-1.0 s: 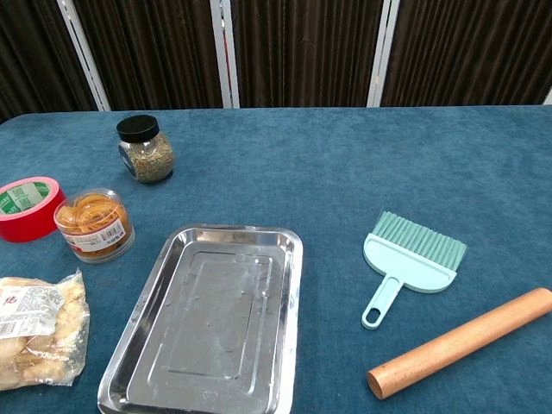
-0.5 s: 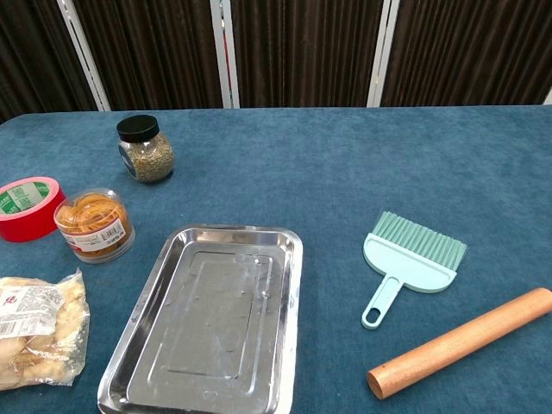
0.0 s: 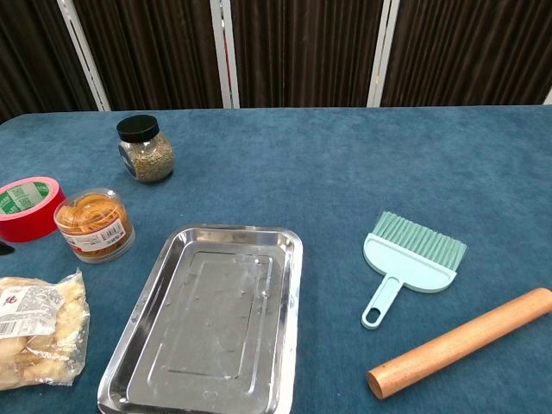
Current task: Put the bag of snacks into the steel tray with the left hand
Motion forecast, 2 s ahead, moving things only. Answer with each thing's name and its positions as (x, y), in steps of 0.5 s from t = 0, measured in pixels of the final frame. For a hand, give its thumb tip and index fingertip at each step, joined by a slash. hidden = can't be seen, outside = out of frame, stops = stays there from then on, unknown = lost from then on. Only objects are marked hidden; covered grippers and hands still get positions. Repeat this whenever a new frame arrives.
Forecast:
clear plastic bag of snacks: (40, 332) (38, 335) (47, 270) (164, 292) (195, 307)
left robot hand: (0, 336)/(14, 250) (23, 372)/(55, 302) (52, 286)/(58, 223) (133, 253)/(167, 149) (43, 238)/(82, 110)

